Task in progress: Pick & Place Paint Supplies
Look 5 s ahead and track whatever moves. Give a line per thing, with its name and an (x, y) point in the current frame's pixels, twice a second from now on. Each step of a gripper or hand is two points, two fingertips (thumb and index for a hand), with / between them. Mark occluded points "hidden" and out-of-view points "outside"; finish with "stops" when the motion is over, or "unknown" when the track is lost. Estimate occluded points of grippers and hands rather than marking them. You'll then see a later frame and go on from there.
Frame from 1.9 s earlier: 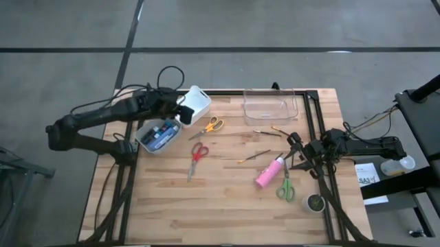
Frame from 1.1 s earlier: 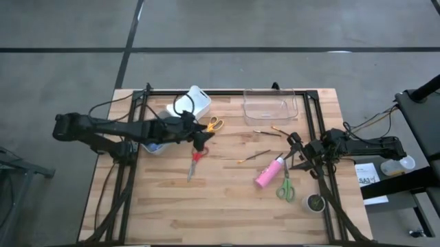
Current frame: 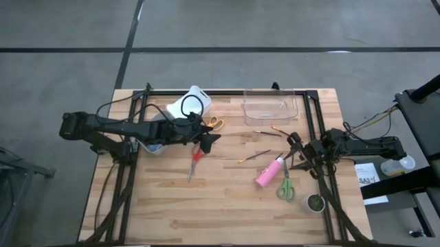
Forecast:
robot's right gripper: (290, 168)/(285, 160) (289, 163)/(284, 155) (295, 151)/(288, 147) (292, 143)/(286, 140) (277, 157)/(275, 150) (272, 179)/(267, 171) (269, 182)/(266, 174) (272, 184)/(266, 173) (272, 181)/(265, 171) (269, 183)/(263, 172) (268, 182)/(263, 174)

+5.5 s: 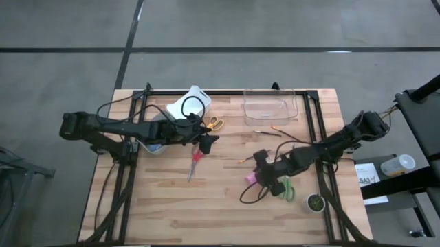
pink paint bottle: (261, 170) (237, 160) (222, 154) (220, 154) (218, 154) stops
robot's right gripper: (257, 180)/(253, 172) (231, 163)/(227, 155) (214, 161)/(211, 153) (213, 163)/(210, 155) (213, 164)/(210, 152) (218, 167)/(215, 154) (235, 167)/(233, 152) (259, 168)/(257, 153) (270, 161)/(268, 147) stops

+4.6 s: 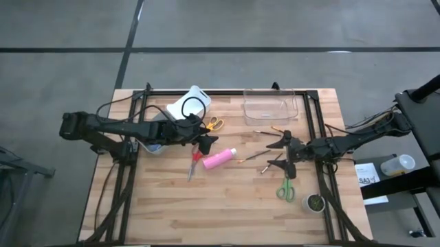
pink paint bottle: (219, 158) (219, 157) (219, 158) (219, 158) (219, 158) (219, 158) (219, 158) (219, 158) (218, 157) (209, 151) (186, 139)
robot's left gripper: (211, 131)/(218, 138) (211, 131)/(219, 136) (214, 144)/(217, 154) (208, 138)/(214, 148) (214, 144)/(221, 155) (216, 149)/(222, 160) (217, 151)/(222, 162) (215, 152)/(220, 163) (216, 154)/(219, 161) (214, 147)/(218, 154) (188, 127)/(194, 134)

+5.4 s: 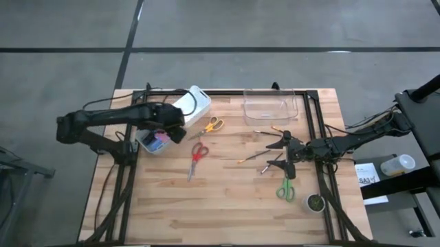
pink paint bottle: (168, 129) (163, 130) (158, 132) stops
robot's left gripper: (166, 123)/(173, 128) (152, 125)/(159, 129) (153, 131)/(161, 134) (152, 130)/(163, 135) (156, 122)/(167, 126) (169, 121)/(180, 126) (181, 127)/(191, 133) (195, 117)/(203, 124) (199, 104)/(203, 115) (192, 104)/(195, 115) (192, 105)/(195, 116)

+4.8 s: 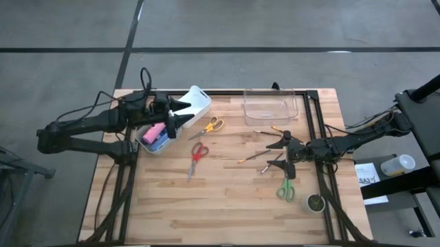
robot's left gripper: (192, 105)/(195, 116) (192, 105)/(195, 116) (191, 107)/(195, 117) (190, 112)/(194, 122) (187, 117)/(191, 127) stops
robot's right gripper: (267, 161)/(266, 148) (267, 161)/(266, 148) (267, 161)/(266, 148) (267, 161)/(266, 147) (267, 151)/(269, 136) (263, 158)/(262, 143) (250, 162)/(248, 149) (244, 166)/(241, 154) (244, 168)/(241, 157) (244, 166)/(241, 155) (244, 163)/(243, 158)

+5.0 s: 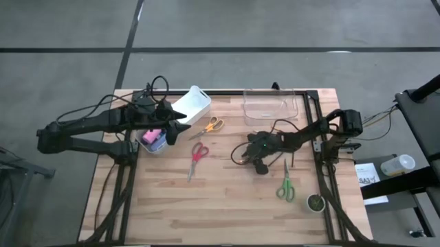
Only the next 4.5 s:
orange-tipped paintbrush: (254, 156) (254, 156) (254, 156) (253, 155) (249, 149) (233, 130) (219, 115) (208, 112) (197, 106) (195, 105)
human hand: outside outside outside outside outside outside outside outside (210, 246)/(226, 243) (194, 242)/(219, 230)
robot's right gripper: (244, 163)/(243, 158) (244, 161)/(244, 161) (244, 160)/(244, 160) (243, 160)/(243, 159) (239, 155)/(239, 155) (222, 131)/(222, 131) (207, 115)/(207, 115) (196, 114)/(196, 114) (185, 110)/(185, 110) (183, 110)/(182, 110)

